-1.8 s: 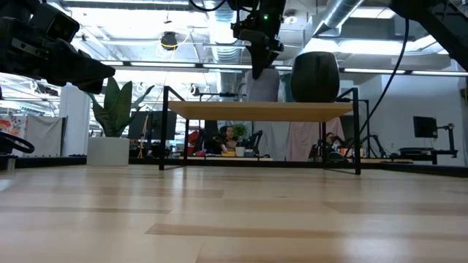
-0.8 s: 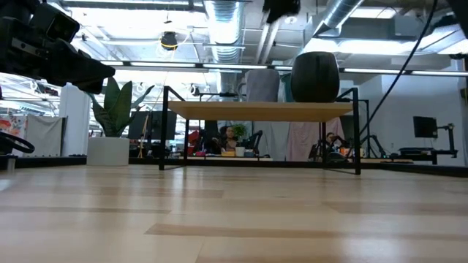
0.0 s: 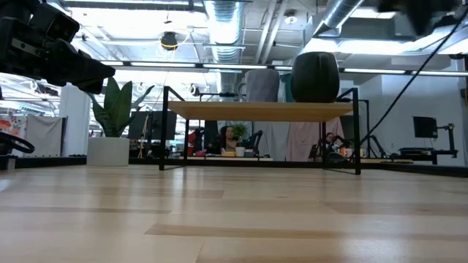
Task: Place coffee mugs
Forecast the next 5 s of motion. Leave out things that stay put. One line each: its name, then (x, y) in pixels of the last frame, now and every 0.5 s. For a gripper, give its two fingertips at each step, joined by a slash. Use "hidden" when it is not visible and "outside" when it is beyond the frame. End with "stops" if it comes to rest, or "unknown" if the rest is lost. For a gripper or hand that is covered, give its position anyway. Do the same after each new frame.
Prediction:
red mug with white handle: hidden hidden hidden hidden hidden hidden hidden (464, 133) (355, 73) (257, 26) (264, 50)
right gripper: (422, 34)/(409, 22) outside outside outside outside outside outside outside (377, 20)/(369, 20) outside (268, 25)/(270, 29)

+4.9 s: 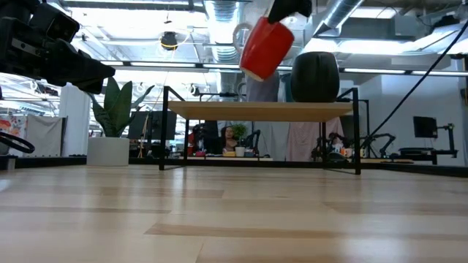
red mug with white handle: (265, 48) (260, 56) (265, 69) (265, 76) stops
right gripper: (270, 23)/(272, 26) (262, 31)/(265, 35) (265, 44)/(266, 48) (262, 53)/(264, 57) (261, 55)/(263, 58) (265, 51)/(261, 48) (288, 27)/(283, 23) outside outside outside outside

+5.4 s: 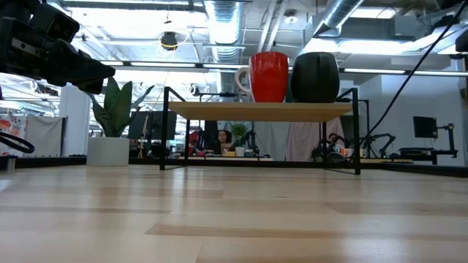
black rounded mug: hidden (464, 95) (336, 50) (209, 5) (210, 31) (212, 56) (213, 82) (213, 82) (211, 84) stops
left gripper: (115, 72)/(100, 91) (115, 72)/(100, 91) (115, 72)/(100, 91) (115, 72)/(100, 91) (115, 75)/(100, 94) (115, 78)/(100, 96) stops
right gripper: outside outside outside outside outside outside (229, 73)/(226, 75) (229, 73)/(226, 75) (232, 72)/(224, 72) (232, 70)/(224, 72) (245, 51)/(240, 48)

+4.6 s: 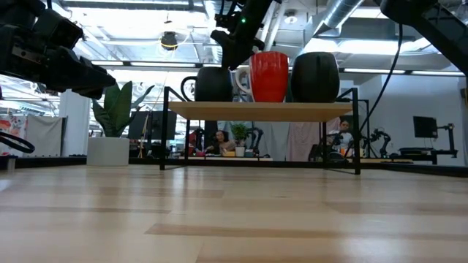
right gripper: (232, 70)/(224, 72) (248, 47)/(244, 42) outside outside outside outside outside outside outside outside outside

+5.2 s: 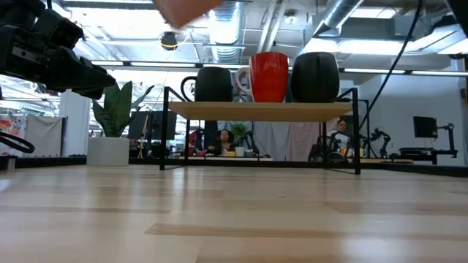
pink textured mug: (186, 2) (210, 48) (223, 71) (224, 72) (221, 71) (219, 75) (217, 79) stops
right gripper: outside (213, 43)/(215, 44) (224, 67)/(227, 66) (226, 68)/(228, 67) (225, 69)/(227, 68) (223, 70)/(224, 69) (219, 69)/(222, 69) (219, 62)/(220, 59) (249, 39)/(247, 35) (308, 30)/(313, 28) (363, 34)/(379, 42)

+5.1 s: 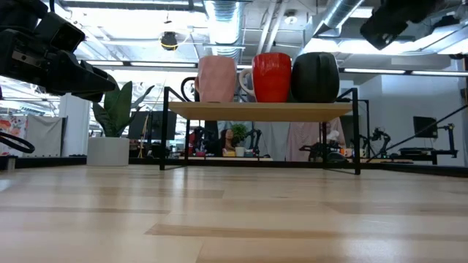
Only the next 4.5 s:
left gripper: (116, 85)/(100, 100) (116, 85)/(100, 100) (116, 85)/(100, 100) (116, 85)/(100, 100) (116, 85)/(100, 100) (116, 85)/(100, 100) (115, 83)/(100, 99) (115, 72)/(100, 92) (115, 66)/(99, 89) (115, 66)/(99, 89)
right gripper: (363, 32)/(380, 48) (361, 64)/(381, 83) (363, 87)/(384, 112) (375, 81)/(392, 108) (380, 77)/(393, 102) stops

